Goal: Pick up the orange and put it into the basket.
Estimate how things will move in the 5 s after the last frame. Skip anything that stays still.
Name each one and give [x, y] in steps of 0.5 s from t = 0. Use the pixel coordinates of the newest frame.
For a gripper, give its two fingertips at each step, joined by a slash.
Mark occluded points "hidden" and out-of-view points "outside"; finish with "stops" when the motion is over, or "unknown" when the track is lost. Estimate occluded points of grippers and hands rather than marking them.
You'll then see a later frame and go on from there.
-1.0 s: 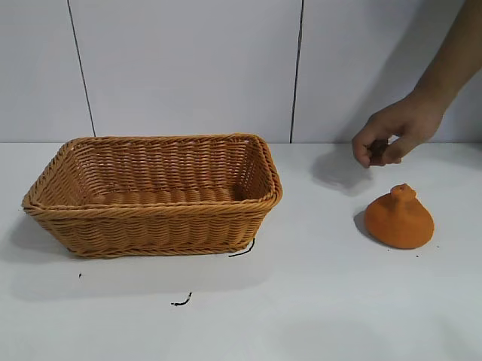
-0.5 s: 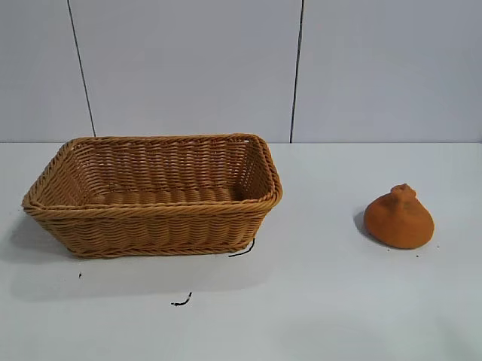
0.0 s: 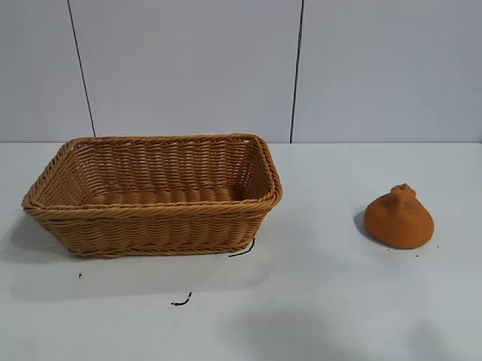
orange with knobby top: [399, 218] [399, 217] [401, 178] [404, 139] [397, 93] [342, 41] [216, 76] [167, 166] [171, 192] stops
black robot gripper: outside [447, 92]/[480, 92] [430, 100]/[458, 97] [413, 108]/[434, 102] [392, 98]/[408, 89] [335, 48]/[352, 38] [211, 84]/[226, 74] [155, 163]/[183, 151] [165, 132]/[226, 123] [271, 80]/[334, 78] [371, 98]/[435, 99]

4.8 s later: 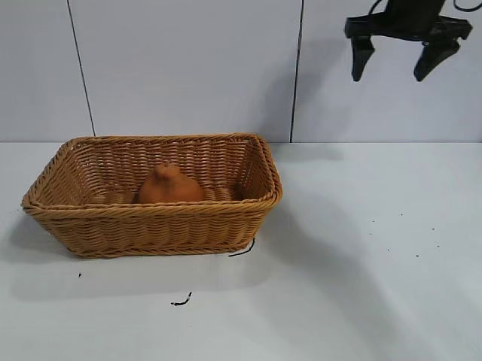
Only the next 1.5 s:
black robot gripper: [356, 81]/[418, 81] [387, 116]/[454, 117] [474, 152]/[480, 155] outside

